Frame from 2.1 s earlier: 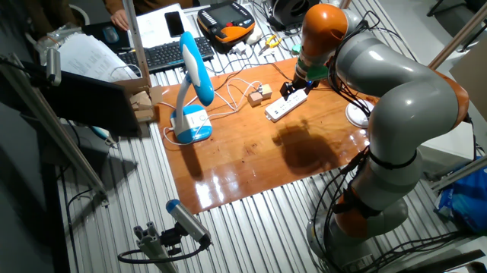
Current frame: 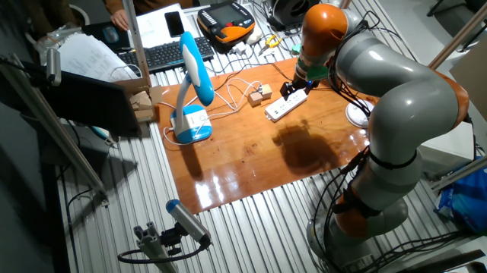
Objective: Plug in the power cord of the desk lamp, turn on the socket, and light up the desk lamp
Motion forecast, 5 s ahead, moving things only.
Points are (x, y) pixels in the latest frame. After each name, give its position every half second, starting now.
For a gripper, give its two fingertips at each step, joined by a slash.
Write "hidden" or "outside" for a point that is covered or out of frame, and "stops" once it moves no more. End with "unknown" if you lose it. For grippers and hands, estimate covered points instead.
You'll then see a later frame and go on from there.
gripper: (285, 99)/(304, 94) (285, 99)/(304, 94) (285, 99)/(304, 94) (288, 99)/(301, 95) (292, 100)/(297, 97) (294, 99)/(295, 99) (295, 99)/(295, 99) (295, 99)/(295, 99) (295, 99)/(295, 99) (294, 99)/(294, 99) (279, 95)/(281, 94)

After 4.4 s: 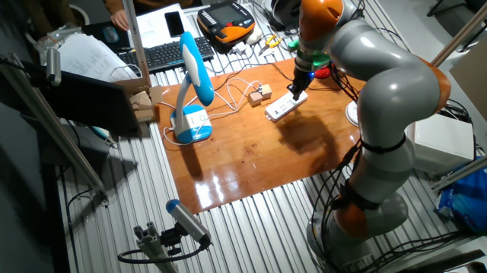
gripper: (294, 99)/(294, 99) (284, 96)/(286, 95) (272, 94)/(277, 91) (268, 94)/(273, 91) (270, 94)/(275, 91) (270, 93)/(275, 91) (265, 89)/(270, 86) (260, 87)/(265, 84) stops

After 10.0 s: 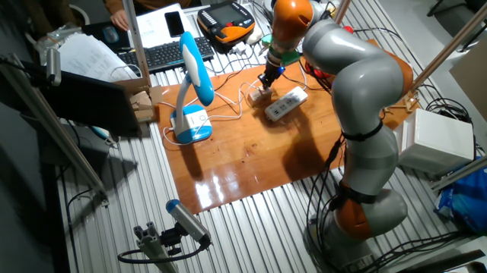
white lamp plug: (264, 88) (265, 88) (266, 88) (267, 89) (267, 89) (267, 89) (268, 89) (273, 88) (280, 89) (284, 91) (284, 95)
gripper: (263, 88)/(266, 86) (264, 88)/(267, 87) (264, 87)/(268, 87) (264, 87)/(268, 87) (264, 87)/(268, 87) (265, 87)/(268, 88) (264, 86)/(268, 88) (272, 84)/(275, 86) (279, 84)/(281, 87) (282, 88)/(285, 90) (281, 93)/(283, 96)

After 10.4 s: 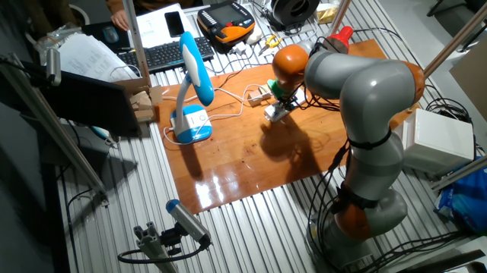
gripper: (280, 103)/(282, 106) (280, 104)/(282, 106) (280, 104)/(282, 107) (278, 103)/(281, 108) (276, 99)/(283, 109) (276, 98)/(284, 110) (275, 100)/(283, 112) (273, 99)/(281, 111) (274, 93)/(283, 104) (280, 83)/(287, 91) (277, 78)/(283, 86)

